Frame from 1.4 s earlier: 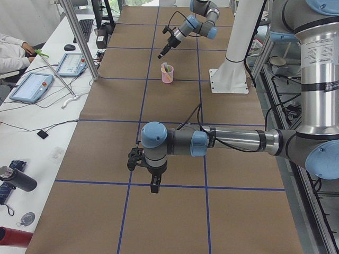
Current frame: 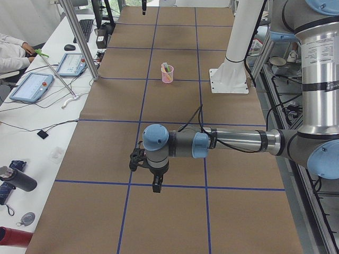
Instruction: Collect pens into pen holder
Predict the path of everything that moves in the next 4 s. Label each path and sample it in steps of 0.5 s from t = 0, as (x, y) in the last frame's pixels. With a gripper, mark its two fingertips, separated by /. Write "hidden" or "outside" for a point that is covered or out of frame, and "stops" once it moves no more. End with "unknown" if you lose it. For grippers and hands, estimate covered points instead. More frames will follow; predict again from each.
robot's right gripper: (144, 15)/(143, 10) (158, 7)/(155, 2) (170, 7)/(169, 2) (171, 4)/outside stops

